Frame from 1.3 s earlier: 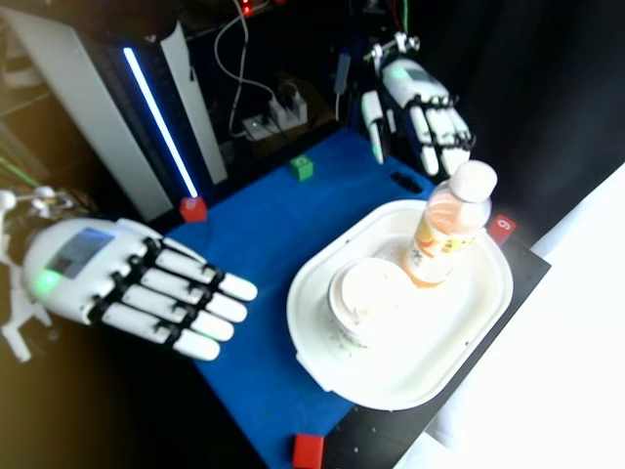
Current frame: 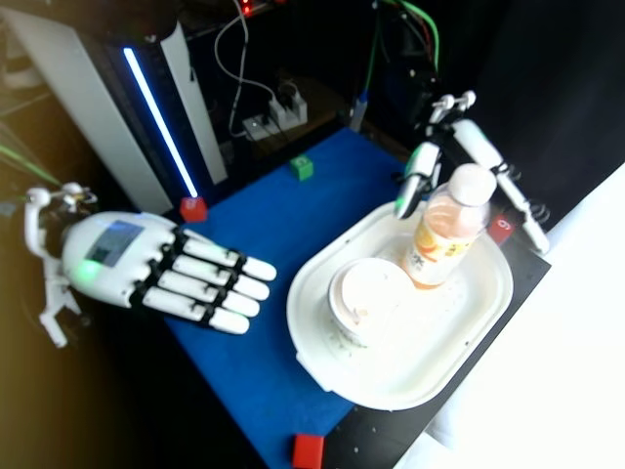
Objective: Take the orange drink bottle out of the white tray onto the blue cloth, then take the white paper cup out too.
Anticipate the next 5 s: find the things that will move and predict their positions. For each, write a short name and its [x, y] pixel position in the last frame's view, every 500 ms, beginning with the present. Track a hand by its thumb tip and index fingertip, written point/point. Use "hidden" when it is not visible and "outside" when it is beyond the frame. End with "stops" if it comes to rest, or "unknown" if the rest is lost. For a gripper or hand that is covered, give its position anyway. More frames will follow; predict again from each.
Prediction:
orange drink bottle: [446, 229] [434, 221] [400, 167] [341, 118] [333, 164] [338, 163] [343, 161] stops
left robot hand: [217, 249]/[273, 274] [214, 251]/[271, 277] [214, 252]/[271, 278] [214, 251]/[272, 278] [214, 251]/[271, 278] [215, 250]/[272, 276] [215, 249]/[272, 274] [222, 248]/[281, 272] [288, 234]/[362, 253] [352, 239]/[436, 264] [374, 256]/[456, 305]
right robot hand: [400, 215]/[545, 249] [391, 219]/[493, 241] [359, 179]/[431, 194] [310, 133]/[360, 154] [300, 172]/[355, 201] [327, 156]/[384, 184] [355, 141]/[413, 166] [380, 128]/[442, 151] [388, 129]/[474, 143] [390, 132]/[476, 148] [390, 134]/[466, 155]

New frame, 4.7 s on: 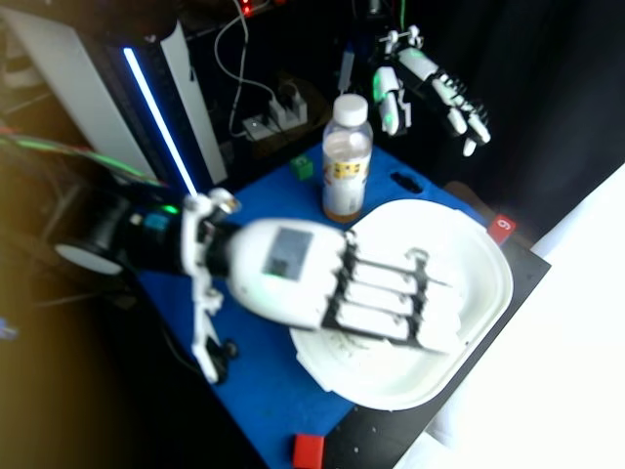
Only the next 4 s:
white paper cup with lid: [368, 305] [368, 308] [355, 301] [297, 242] [256, 233] [235, 237] stops
left robot hand: [371, 249]/[455, 279] [376, 260]/[456, 321] [359, 252]/[418, 291] [292, 189]/[348, 205] [250, 188]/[302, 208] [228, 199]/[286, 226] [215, 186]/[285, 202] [173, 152]/[240, 152] [132, 139]/[202, 143]
right robot hand: [391, 133]/[468, 153] [390, 135]/[465, 155] [394, 136]/[466, 153] [394, 137]/[478, 151] [396, 135]/[479, 150] [398, 134]/[475, 150] [398, 134]/[471, 150] [396, 128]/[473, 144] [394, 120]/[477, 134]

